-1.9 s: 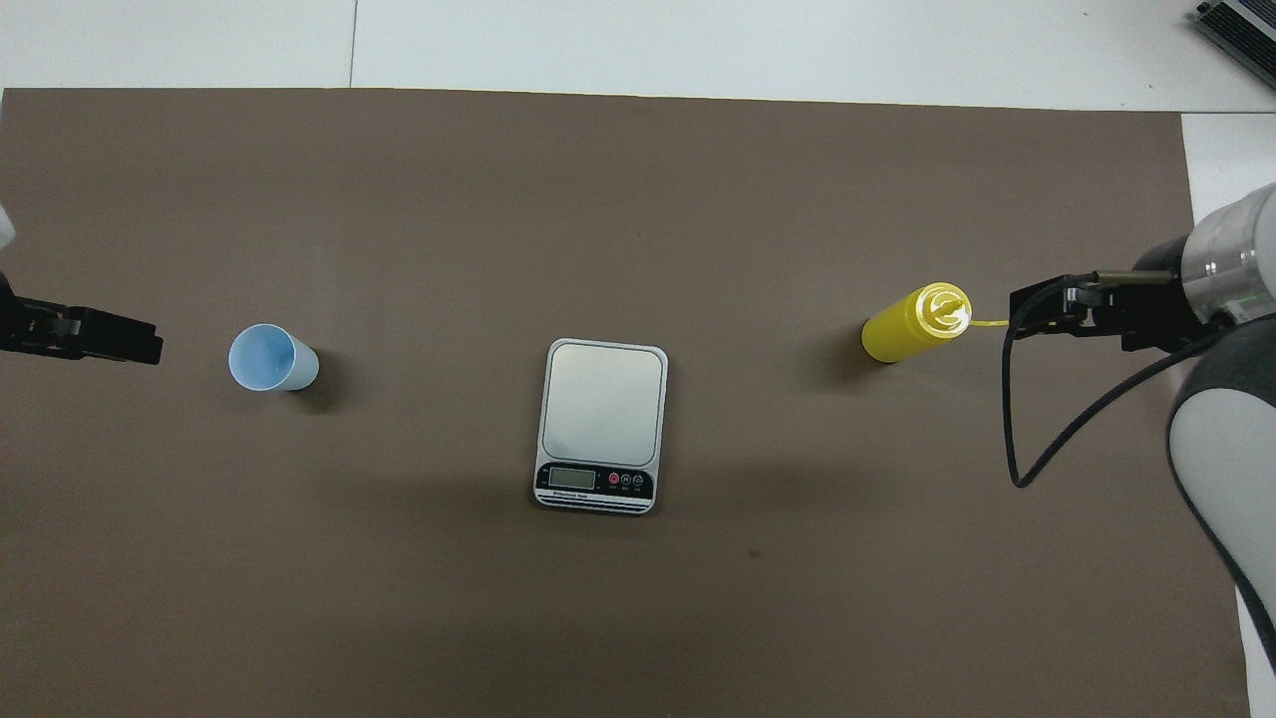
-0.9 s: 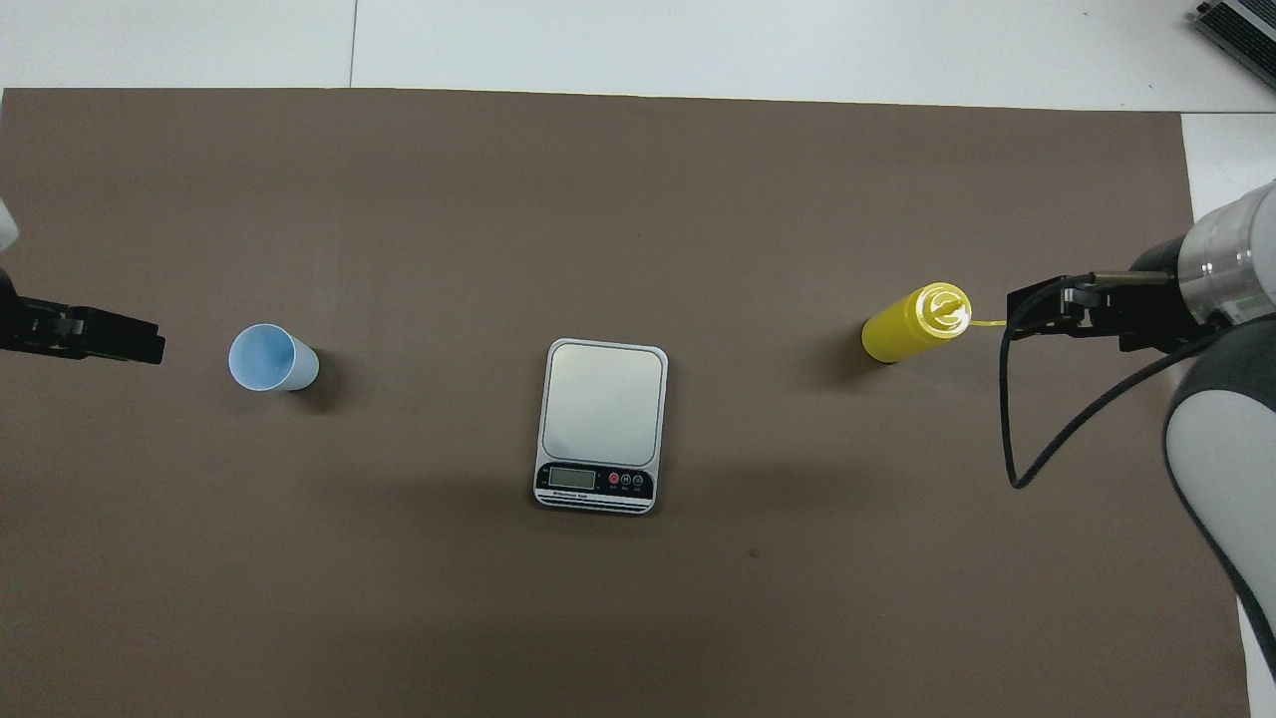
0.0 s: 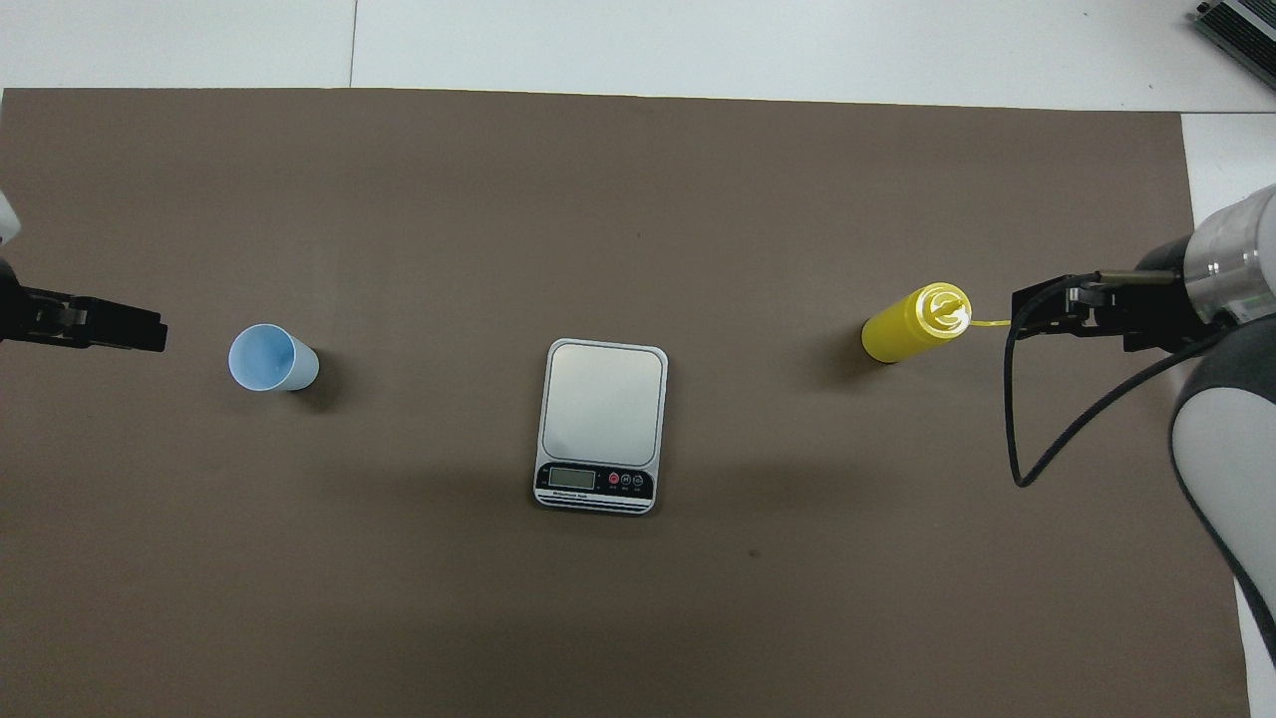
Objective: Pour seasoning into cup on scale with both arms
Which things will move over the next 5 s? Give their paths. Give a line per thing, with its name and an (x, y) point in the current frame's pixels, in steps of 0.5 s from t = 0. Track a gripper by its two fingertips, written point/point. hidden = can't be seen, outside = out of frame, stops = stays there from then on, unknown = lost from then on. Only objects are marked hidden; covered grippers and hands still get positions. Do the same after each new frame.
light blue cup: (273, 359) (273, 359) (273, 359) (273, 359) (273, 361) (257, 335) (257, 315) (426, 320) (538, 338) (582, 373) (606, 391)
robot's left gripper: (167, 323)/(58, 313) (206, 309)/(115, 306) (243, 343)/(164, 348) (259, 356)/(185, 370) (263, 367)/(238, 373) (234, 333)/(231, 333) (299, 292)/(297, 293) (421, 298)/(418, 299) (540, 346)/(536, 346) (572, 381)/(569, 381) (580, 387)/(577, 387)
robot's right gripper: (1126, 336)/(1020, 325) (1126, 337)/(1020, 326) (1126, 337)/(1020, 326) (1126, 337)/(1020, 326) (1126, 337)/(1020, 326) (1126, 337)/(1020, 326) (1126, 337)/(1020, 326) (1125, 336)/(1020, 327) (1139, 326)/(1039, 332) (1152, 327)/(1074, 352) (1127, 321)/(1077, 369)

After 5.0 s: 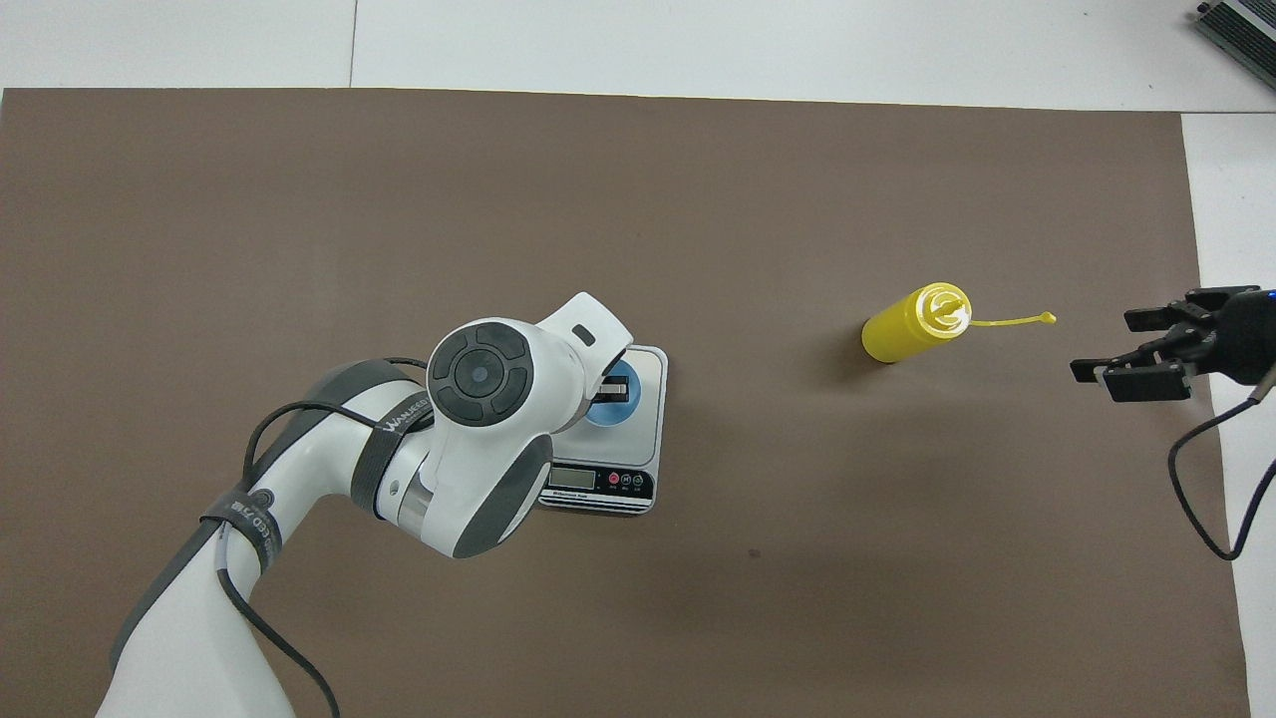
yellow squeeze bottle: (915, 323) (915, 323) (915, 323) (915, 323) (915, 323) (909, 323) (905, 323) (889, 304) (855, 287) (794, 299) (747, 312)
robot's left gripper: (580, 387)/(577, 387) (581, 382)/(564, 383) (565, 327)/(486, 331) (396, 299)/(303, 291) (224, 301)/(127, 288) (156, 307)/(56, 291) (122, 317)/(11, 298) (149, 320)/(35, 306) (163, 337)/(51, 323) (154, 353)/(41, 340) (160, 363)/(48, 350)
robot's right gripper: (1128, 321)/(1078, 368) (1085, 313)/(1053, 372) (1049, 317)/(1026, 377) (1002, 329)/(982, 389) (942, 321)/(925, 380) (911, 311)/(892, 369) (895, 299)/(873, 357) (864, 277)/(847, 313) (806, 261)/(789, 296) (755, 275)/(740, 315) (764, 291)/(760, 333)

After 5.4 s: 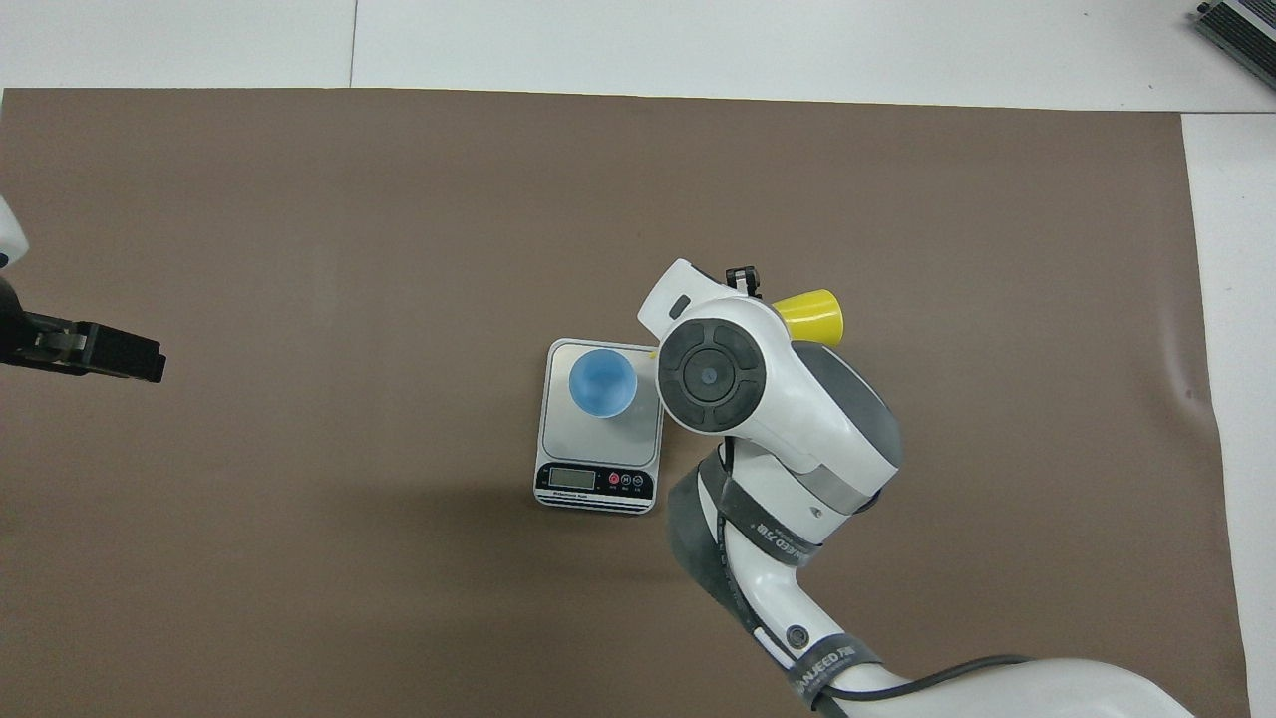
yellow squeeze bottle: (766, 325) (748, 323) (738, 320) (730, 331) (719, 341) (715, 339) (712, 339) (756, 339) (805, 332) (834, 304) (871, 280)
robot's right gripper: (754, 306)/(760, 349) (741, 295)/(751, 337) (721, 300)/(736, 340) (723, 304)/(741, 343) (711, 310)/(733, 346) (701, 310)/(725, 345) (706, 305)/(725, 342) (757, 298)/(759, 341) (804, 314)/(791, 357) (837, 292)/(822, 332) (853, 266)/(839, 304)

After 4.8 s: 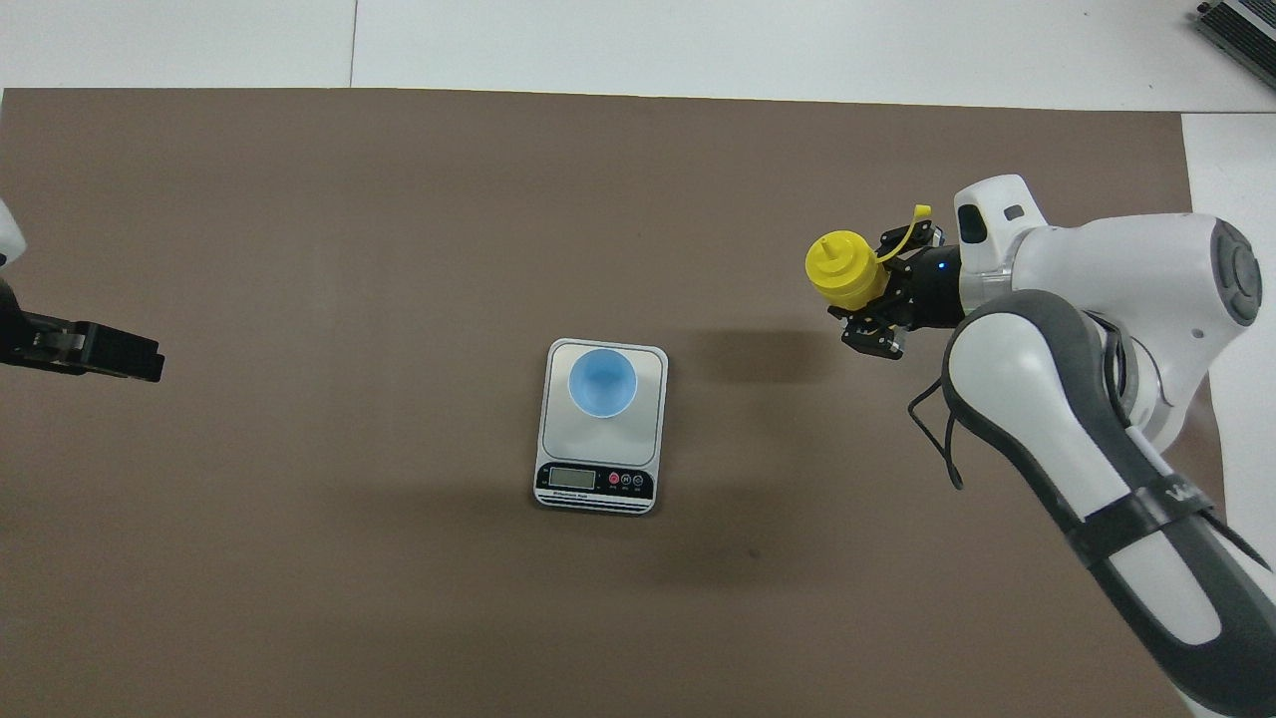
yellow squeeze bottle: (857, 281) (887, 279) (885, 290) (884, 298) stops
robot's right gripper: (847, 273)/(831, 312) (870, 263)/(855, 299) (866, 275)/(850, 309) (891, 257)/(861, 319) (928, 263)/(901, 330) (1013, 265)/(991, 341) (1053, 267)/(1027, 348) (1080, 249)/(1028, 325) (1084, 255)/(991, 305) (1052, 327)/(944, 325) (1072, 344)/(970, 335)

